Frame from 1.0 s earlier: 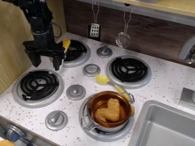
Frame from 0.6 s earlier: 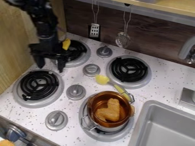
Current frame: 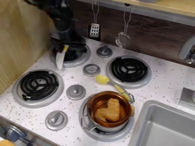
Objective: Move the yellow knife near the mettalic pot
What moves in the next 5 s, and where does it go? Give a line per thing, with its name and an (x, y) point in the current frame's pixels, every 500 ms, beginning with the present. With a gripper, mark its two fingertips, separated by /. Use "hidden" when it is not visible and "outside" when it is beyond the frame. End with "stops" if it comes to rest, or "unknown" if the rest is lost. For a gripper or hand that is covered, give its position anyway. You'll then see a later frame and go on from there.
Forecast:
yellow-handled toy knife: (62, 54) (62, 54) (62, 54) (62, 54) (62, 54) (62, 54) (61, 57) (59, 64) (54, 71) (49, 73) (55, 75)
black robot gripper: (56, 57)/(76, 60) (57, 49)/(75, 54) (57, 42)/(73, 49) (58, 43)/(72, 49) (59, 43)/(72, 48) (61, 44)/(72, 46) (60, 46)/(71, 48) (58, 55)/(70, 57) (53, 59)/(65, 62) (47, 61)/(59, 63) (57, 64)/(68, 66)

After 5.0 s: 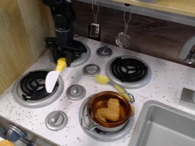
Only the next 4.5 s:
yellow-handled toy knife: (55, 75) (68, 75) (77, 82) (78, 91) (79, 99) (80, 98) (82, 94) (85, 94) stops
black robot gripper: (57, 64)/(68, 66) (71, 63)/(83, 66) (80, 69)/(91, 73) (80, 77)/(91, 81) (80, 84)/(91, 87) (74, 80)/(89, 85) (67, 74)/(86, 79) (59, 61)/(80, 66) (58, 60)/(78, 65) (60, 65)/(80, 69)

